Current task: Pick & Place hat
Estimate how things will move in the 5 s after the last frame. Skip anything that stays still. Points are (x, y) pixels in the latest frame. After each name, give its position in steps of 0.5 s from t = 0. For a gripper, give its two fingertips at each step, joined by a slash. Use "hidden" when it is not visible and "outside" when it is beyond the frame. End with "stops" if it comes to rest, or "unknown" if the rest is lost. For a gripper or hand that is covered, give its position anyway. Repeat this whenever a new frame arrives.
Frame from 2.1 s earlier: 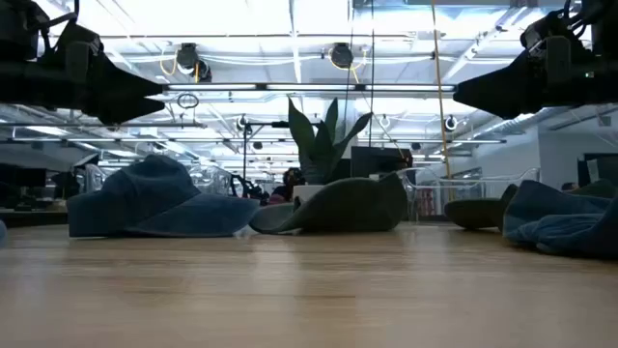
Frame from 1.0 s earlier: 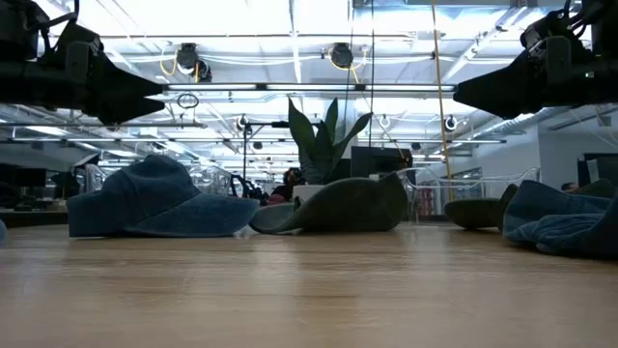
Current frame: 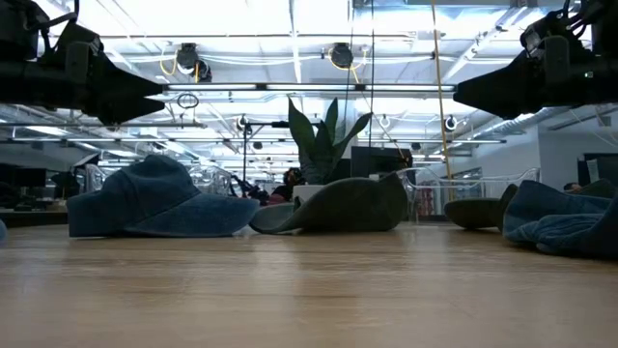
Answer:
robot's right gripper: (453, 107)/(450, 114) (453, 107)/(450, 114) (454, 109)/(450, 122) (450, 74)/(447, 93) (450, 16)/(447, 39) outside outside outside outside outside outside

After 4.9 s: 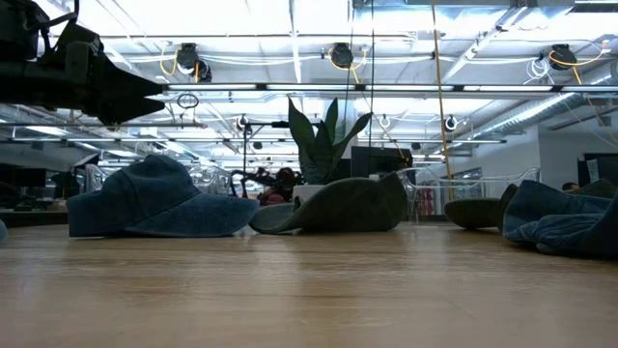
blue denim cap: (570, 221) (570, 221) (570, 221) (570, 221) (570, 221) (570, 221) (570, 221) (570, 221) (571, 221) (572, 210) (572, 193)

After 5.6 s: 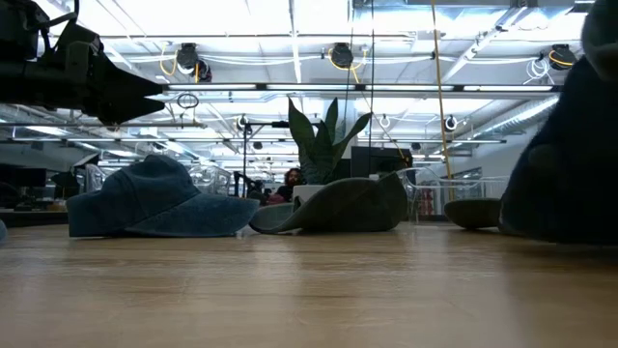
olive green cap: (606, 41) (603, 80) (600, 120) (597, 159) (594, 182) (595, 187) (599, 197) hidden (582, 19) (478, 22) (391, 22)
blue denim cap: (573, 172) (570, 182) (568, 193) (566, 203) stops

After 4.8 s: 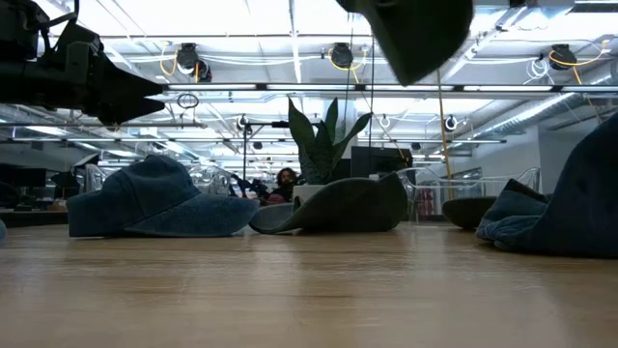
olive green cap: (415, 24) (355, 19) (320, 13) (306, 8) (301, 7) (293, 10) (267, 10) (246, 5) (238, 0) (220, 2) (212, 10)
robot's left gripper: (165, 104)/(162, 89) (165, 103)/(162, 87) (165, 105)/(162, 85) (165, 107)/(163, 84) (165, 109)/(162, 77) (163, 64)/(143, 19) (149, 9)/outside (163, 3)/outside (176, 4)/outside outside outside

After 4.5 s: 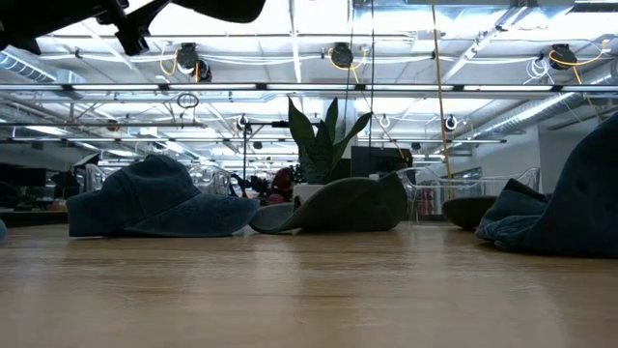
olive green cap: (220, 2) (212, 10) (214, 12) (211, 11) (226, 12) (191, 25) (157, 48) (155, 68) (153, 89) (156, 109) (161, 129)
robot's left gripper: outside outside outside outside outside outside (176, 1)/outside (174, 32)/(175, 31) (160, 50)/(162, 50) (163, 64)/(165, 63) (174, 88)/(176, 87)

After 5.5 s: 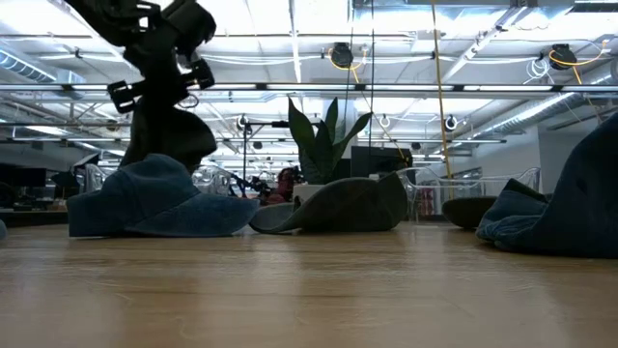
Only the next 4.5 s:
olive green cap: (166, 150) (175, 156) (184, 162) (193, 168) (200, 151) (204, 152) (204, 157) stops
robot's left gripper: (168, 105)/(170, 104) (173, 127)/(175, 126) (185, 137)/(203, 129) (210, 139)/(235, 120) (222, 112)/(246, 88) (219, 113)/(247, 89) (245, 95)/(265, 63) (259, 86)/(278, 56) (243, 107)/(250, 103) (233, 146)/(233, 146)

